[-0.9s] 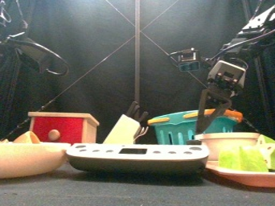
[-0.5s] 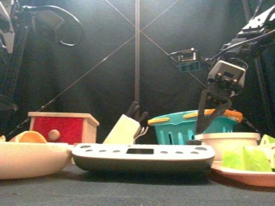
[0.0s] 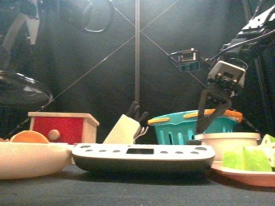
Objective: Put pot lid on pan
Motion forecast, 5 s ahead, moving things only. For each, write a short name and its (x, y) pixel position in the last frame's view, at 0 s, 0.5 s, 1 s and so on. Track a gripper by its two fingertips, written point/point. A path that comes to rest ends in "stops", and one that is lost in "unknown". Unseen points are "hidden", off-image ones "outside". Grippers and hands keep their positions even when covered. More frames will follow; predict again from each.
glass pot lid with black rim: (11, 89) (22, 111) (31, 123) (26, 130) (30, 135) (27, 136) (24, 136) (22, 137) (23, 137) (21, 136) (18, 136)
cream pan: (29, 160) (29, 160) (29, 160) (29, 160) (29, 160) (28, 160) (26, 159) (25, 159) (26, 158) (23, 155) (20, 154)
round orange toy food: (30, 143) (33, 144) (25, 143) (24, 144) hidden hidden hidden hidden hidden hidden hidden
left gripper: (0, 70)/(5, 72) (13, 99)/(22, 100) (23, 114)/(33, 114) (14, 121)/(25, 120) (21, 127)/(32, 126) (15, 127)/(26, 127) (10, 128)/(21, 128) (6, 128)/(17, 128) (10, 130)/(21, 130) (8, 129)/(19, 129) (4, 130)/(15, 130)

